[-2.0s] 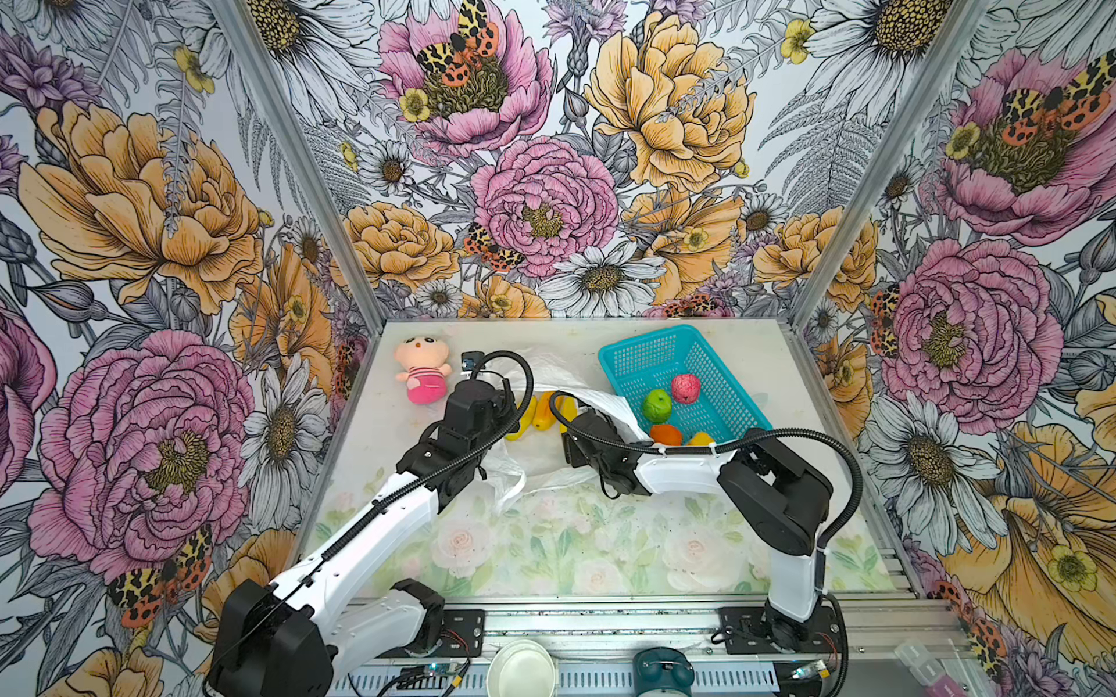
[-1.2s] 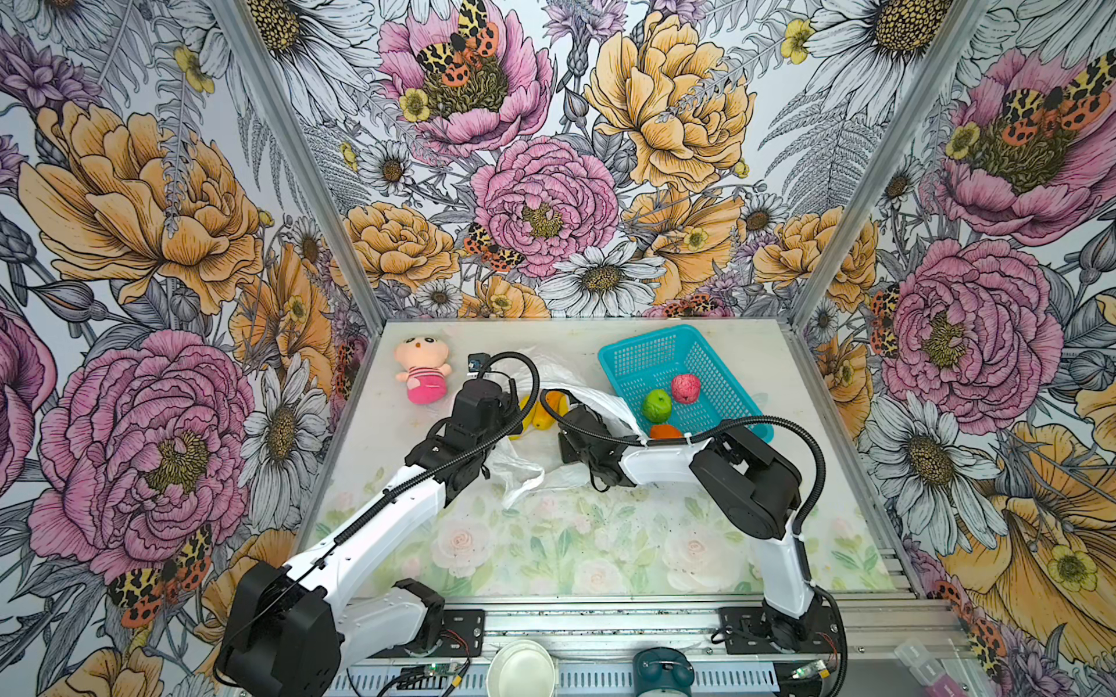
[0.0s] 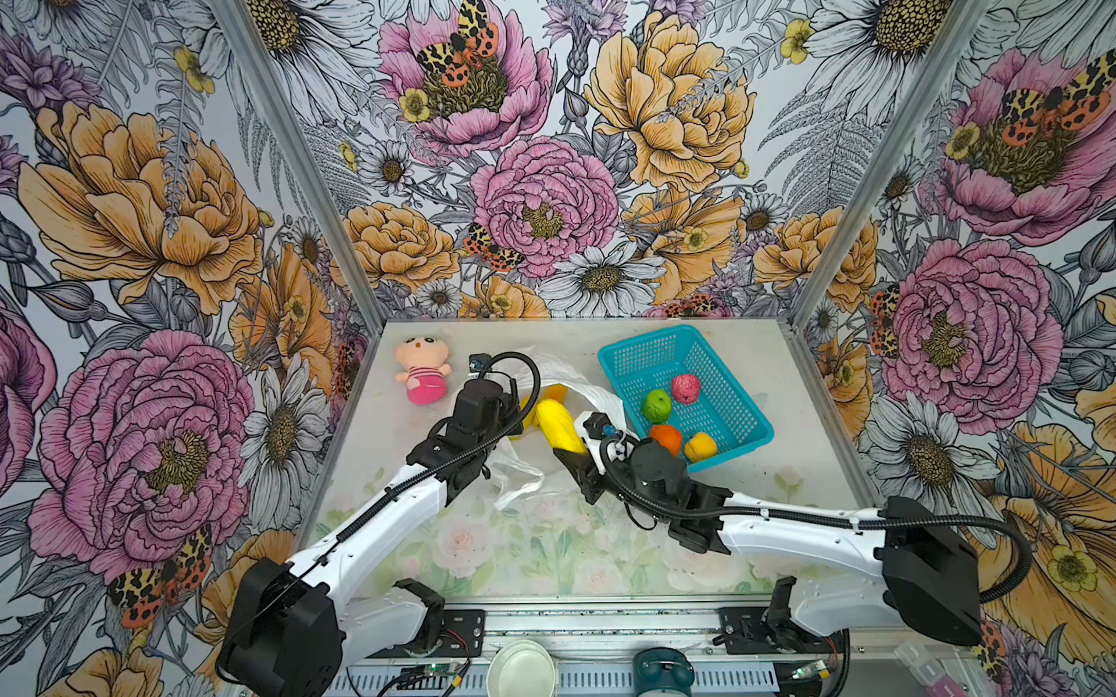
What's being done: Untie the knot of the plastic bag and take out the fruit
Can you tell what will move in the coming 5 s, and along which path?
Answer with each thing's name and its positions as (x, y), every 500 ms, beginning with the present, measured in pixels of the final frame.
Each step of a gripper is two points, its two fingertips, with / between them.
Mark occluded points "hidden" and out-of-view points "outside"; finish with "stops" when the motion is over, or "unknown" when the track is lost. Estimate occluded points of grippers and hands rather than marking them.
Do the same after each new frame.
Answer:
long yellow fruit: (560, 427) (661, 418) (725, 390) (689, 387) (692, 401) (686, 408) stops
robot's right gripper: (556, 449)/(566, 439) (645, 437)/(656, 427) (705, 403)/(720, 403) (678, 400)/(689, 402) (682, 411)/(692, 414) (683, 405)/(711, 413) (663, 409)/(689, 405) (554, 461)/(578, 436) (548, 446)/(565, 437) (540, 434)/(562, 430) (540, 421)/(568, 422)

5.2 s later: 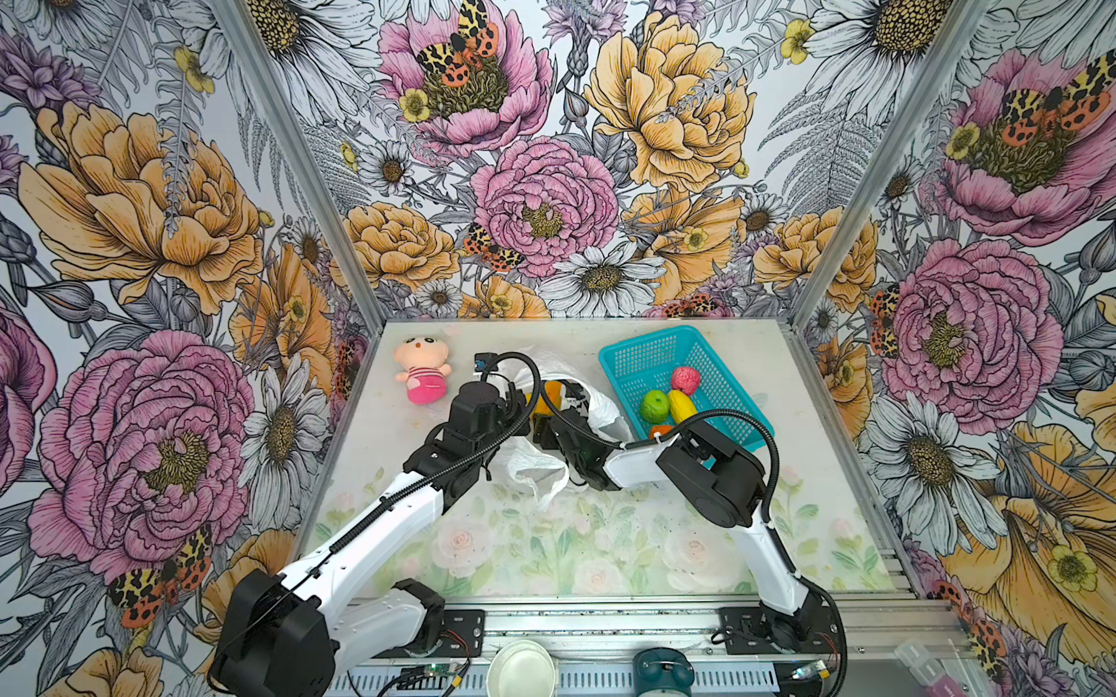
white plastic bag: (551, 430) (549, 428) (552, 432) (548, 429) (543, 423) (541, 423) (539, 422) (537, 419) (534, 415) (525, 409) (513, 404)
robot's left gripper: (521, 394)/(522, 393) (522, 393)/(523, 393) (517, 395)/(518, 395) (513, 393)/(515, 393) (506, 399)/(507, 399) stops
robot's right gripper: (535, 416)/(564, 417) (532, 413)/(550, 413) (540, 414)/(552, 412) (496, 400)/(502, 393) (510, 416)/(524, 393) (510, 410)/(540, 395) (510, 412)/(530, 406) (517, 412)/(528, 404) (516, 416)/(521, 402) (510, 403)/(511, 389) (494, 401)/(495, 387)

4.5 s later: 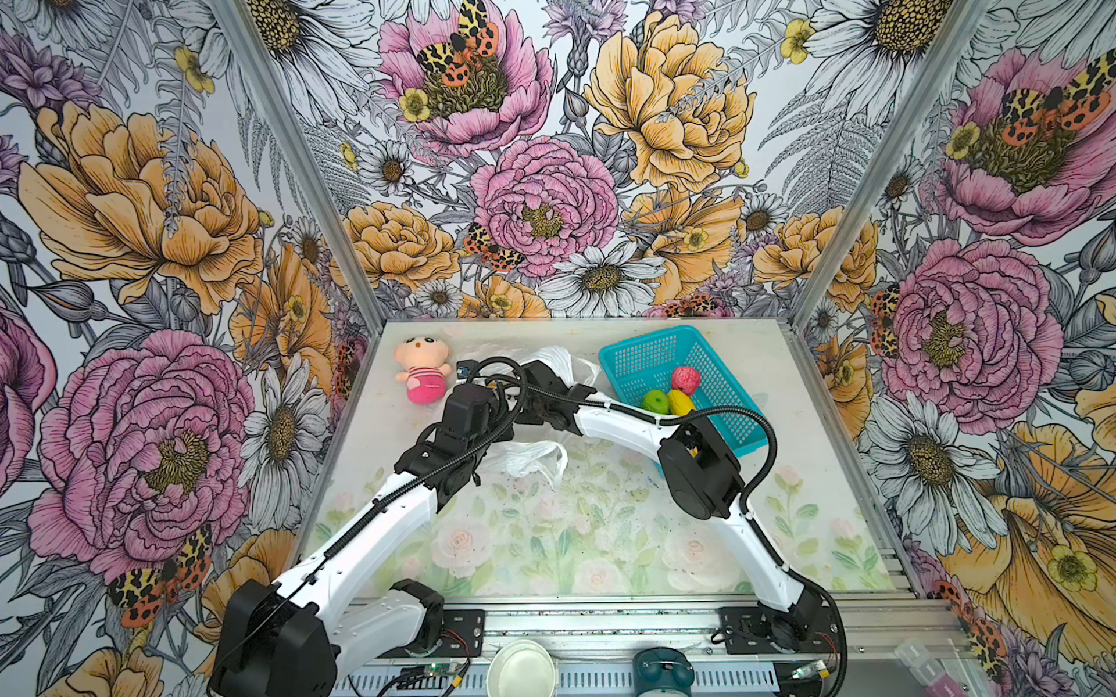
white plastic bag: (525, 409) (513, 404) (511, 403) (526, 412) (545, 423) (562, 426) (563, 413) (560, 400) (560, 392) (532, 397) (550, 399)
orange-yellow mango: hidden hidden hidden hidden hidden hidden (598, 369) (590, 376) (577, 387) (675, 359) (686, 376)
round yellow lemon: hidden hidden hidden hidden hidden hidden (555, 423) (553, 423) (549, 423) (528, 408) hidden
robot's left gripper: (499, 405)/(500, 405) (501, 403)/(502, 403) (501, 402)/(502, 401) (505, 404)/(506, 403) (534, 413)/(535, 412) (538, 390)/(539, 390) (555, 394)/(556, 394) (504, 392)/(505, 392) (485, 375)/(486, 375) (456, 332)/(458, 332) (496, 341)/(497, 341)
robot's right gripper: (510, 403)/(511, 389) (494, 401)/(495, 387) (492, 400)/(492, 386) (495, 417)/(496, 403) (522, 428)/(526, 414) (522, 399)/(533, 388) (544, 406)/(555, 396) (573, 398)/(585, 392) (582, 414)/(592, 403) (667, 387)/(681, 380) (698, 391)/(710, 394)

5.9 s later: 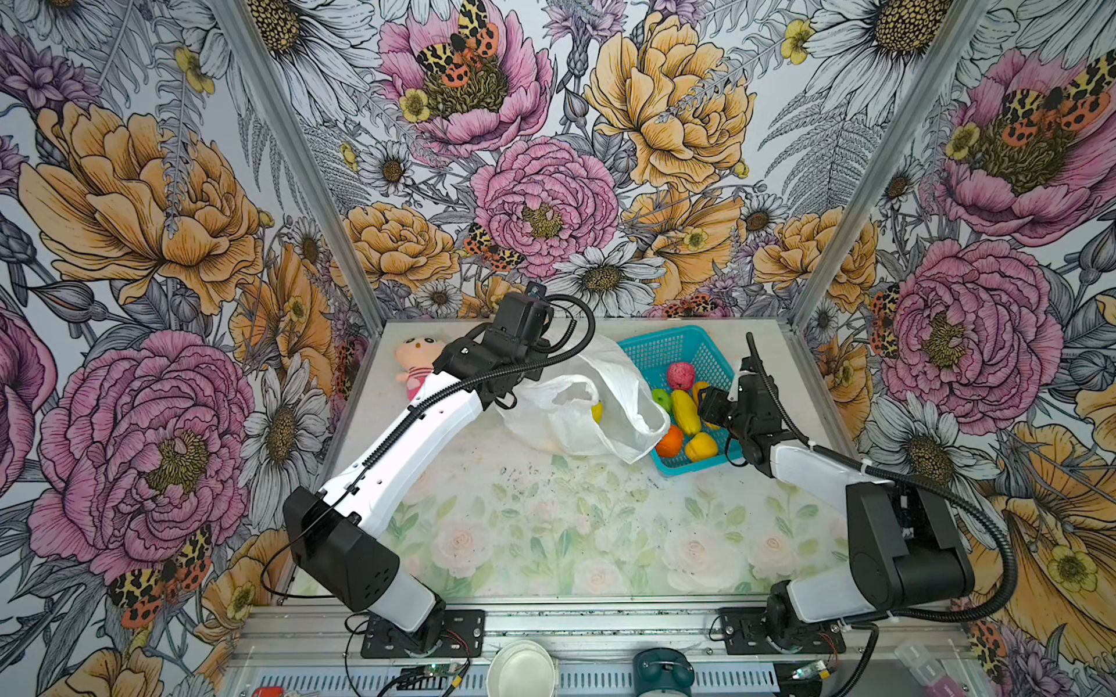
long yellow fruit: (593, 413) (588, 419) (586, 421) (586, 420) (581, 420) (572, 420) (563, 420) (559, 417) (560, 414) (571, 413) (598, 407)
round yellow lemon: hidden (553, 430) (553, 430) (551, 427) (547, 428) (543, 430) (540, 432) (537, 431) stops
robot's left gripper: (521, 343)/(523, 343) (553, 373)/(554, 373) (545, 367)/(547, 367) (530, 359)/(531, 360) (523, 351)/(525, 351) (533, 363)/(534, 364) (535, 364)/(536, 365) stops
robot's right gripper: (700, 392)/(722, 400) (679, 404)/(692, 397) (581, 441)/(589, 430) (555, 473)/(569, 444) (553, 445)/(570, 424) (554, 447)/(576, 424) (548, 428)/(575, 413) (544, 420)/(569, 419) (549, 420)/(565, 421) (564, 421)/(574, 420) (570, 424)/(579, 419)

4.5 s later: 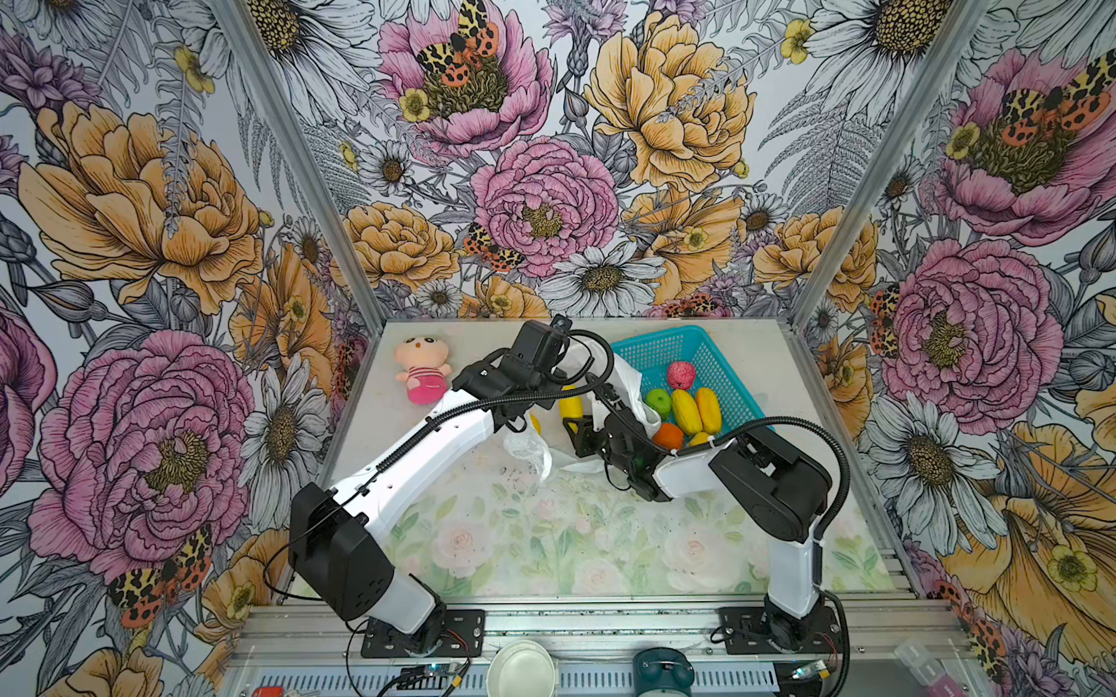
long yellow fruit: (572, 413) (600, 406) (638, 399) (701, 389) (702, 379) (706, 383) stops
robot's right gripper: (565, 420)/(574, 419) (570, 425)/(579, 419) (631, 420)/(642, 412) (700, 402)/(713, 400) (684, 394)/(694, 396) (698, 397)/(707, 400) (697, 398)/(717, 407) (710, 388)/(723, 391) (603, 454)/(609, 444) (551, 448)/(553, 445) (527, 437)/(548, 419)

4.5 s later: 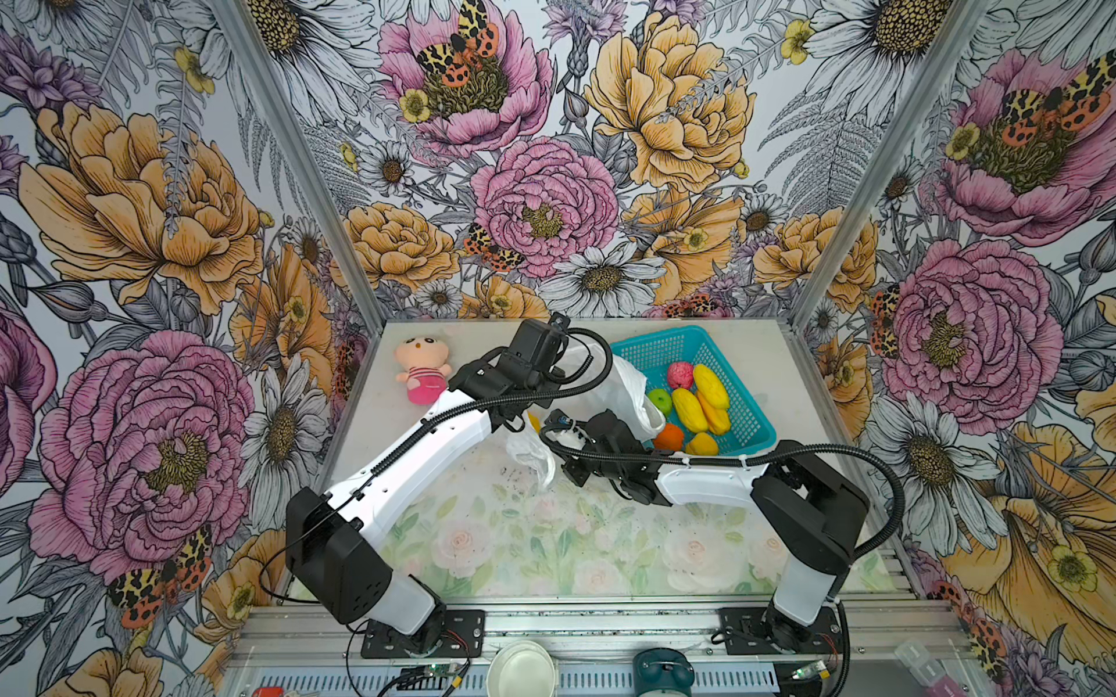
round yellow lemon: (530, 425) hidden hidden hidden (527, 413) (531, 414) (537, 415) (551, 415) (597, 407) (641, 404) (683, 406)
robot's right gripper: (551, 448)/(553, 445) (527, 437)/(548, 419) (527, 433)/(542, 422) (551, 429)/(555, 426) (556, 422)/(566, 415) (512, 423)/(539, 407) (512, 429)/(530, 418) (544, 430)/(563, 420) (562, 424)/(582, 412) (664, 393)/(688, 388) (728, 406)/(749, 416)

